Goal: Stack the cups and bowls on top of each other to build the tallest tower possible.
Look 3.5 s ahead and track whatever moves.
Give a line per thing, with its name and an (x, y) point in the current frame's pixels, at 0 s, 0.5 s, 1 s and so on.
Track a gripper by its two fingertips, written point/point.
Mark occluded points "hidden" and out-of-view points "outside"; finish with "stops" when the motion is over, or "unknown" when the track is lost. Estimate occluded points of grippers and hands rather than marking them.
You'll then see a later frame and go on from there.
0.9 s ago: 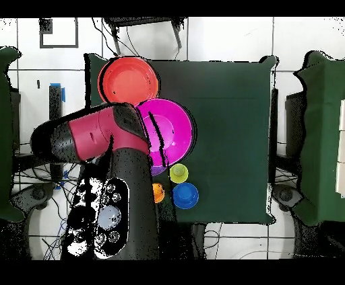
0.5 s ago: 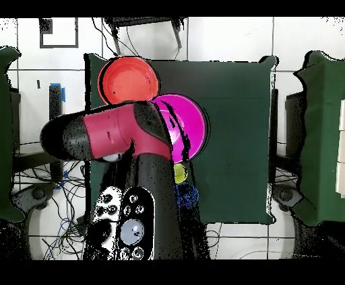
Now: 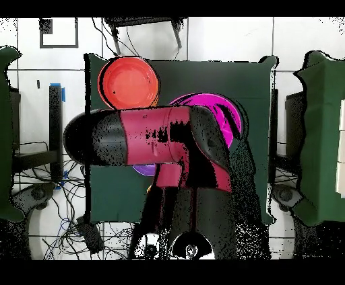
large magenta bowl: (204, 130) (194, 128) (173, 126) (153, 127) (145, 127) (137, 124) (123, 116) (119, 107)
gripper: (170, 119)/(170, 119) (162, 119)/(162, 119) (144, 120)/(144, 120) (125, 124)/(125, 124) (113, 125)/(113, 125) (111, 124)/(111, 124) (96, 118)/(96, 118) (90, 108)/(90, 108)

